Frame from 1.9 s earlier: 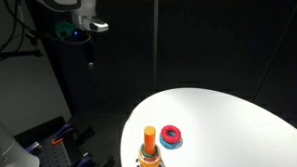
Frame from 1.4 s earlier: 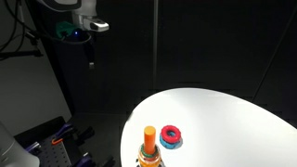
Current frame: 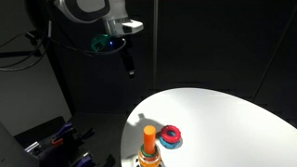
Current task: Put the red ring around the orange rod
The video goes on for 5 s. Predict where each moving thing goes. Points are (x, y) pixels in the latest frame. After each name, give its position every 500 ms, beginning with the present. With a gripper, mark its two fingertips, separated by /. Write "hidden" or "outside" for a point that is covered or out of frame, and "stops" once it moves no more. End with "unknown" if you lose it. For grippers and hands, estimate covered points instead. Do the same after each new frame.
gripper: (132, 79)/(128, 72) (147, 93)/(142, 83) (151, 94)/(146, 85) (155, 100)/(152, 89) (164, 111)/(162, 100) (171, 120)/(169, 108) (171, 127)/(169, 115) (169, 131)/(168, 119) (169, 134)/(168, 121) (170, 134)/(168, 122) (171, 132)/(170, 126)

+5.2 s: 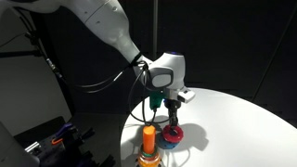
red ring: (173, 134) (175, 122) (169, 112) (157, 109) (151, 117) (150, 123) (150, 127) (150, 130) (152, 132) (151, 144) (151, 146)
gripper: (173, 129)/(172, 125) (174, 118)/(173, 114) (168, 109)/(167, 105) (157, 106)/(155, 103) (150, 113)/(149, 109) (151, 119)/(150, 115) (149, 123)/(149, 119) (149, 126)/(149, 121) (152, 128)/(152, 123) (152, 130)/(151, 121) (151, 132)/(150, 117)

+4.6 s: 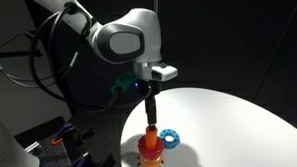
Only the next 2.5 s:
gripper: (152, 131)/(151, 120) (151, 132)/(150, 117) (145, 122)/(141, 109) (131, 109)/(125, 98) (124, 96)/(117, 87) (125, 89)/(118, 80)

